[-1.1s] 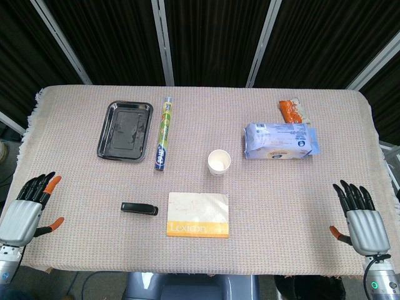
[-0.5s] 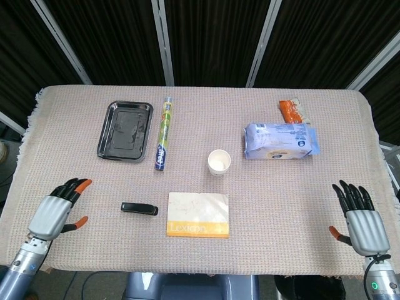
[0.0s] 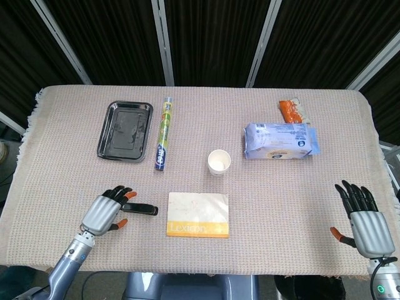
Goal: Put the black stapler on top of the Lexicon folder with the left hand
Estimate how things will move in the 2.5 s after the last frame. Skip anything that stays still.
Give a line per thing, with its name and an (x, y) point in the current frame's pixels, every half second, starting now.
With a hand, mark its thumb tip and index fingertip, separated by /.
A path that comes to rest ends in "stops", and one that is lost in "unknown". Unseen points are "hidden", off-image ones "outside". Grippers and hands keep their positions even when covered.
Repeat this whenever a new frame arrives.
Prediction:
black stapler: (139, 209) (143, 206) (160, 204) (189, 208) (203, 211) (204, 212)
left robot hand: (126, 220)/(136, 193) (137, 214)/(143, 198) (155, 209)/(159, 197) (183, 212)/(188, 201) (196, 218)/(207, 200) (172, 213)/(188, 182)
right robot hand: (331, 228)/(336, 185) (333, 229)/(337, 185) (335, 230)/(340, 185) (338, 229)/(345, 185) (343, 228)/(352, 183) (347, 225)/(358, 182)

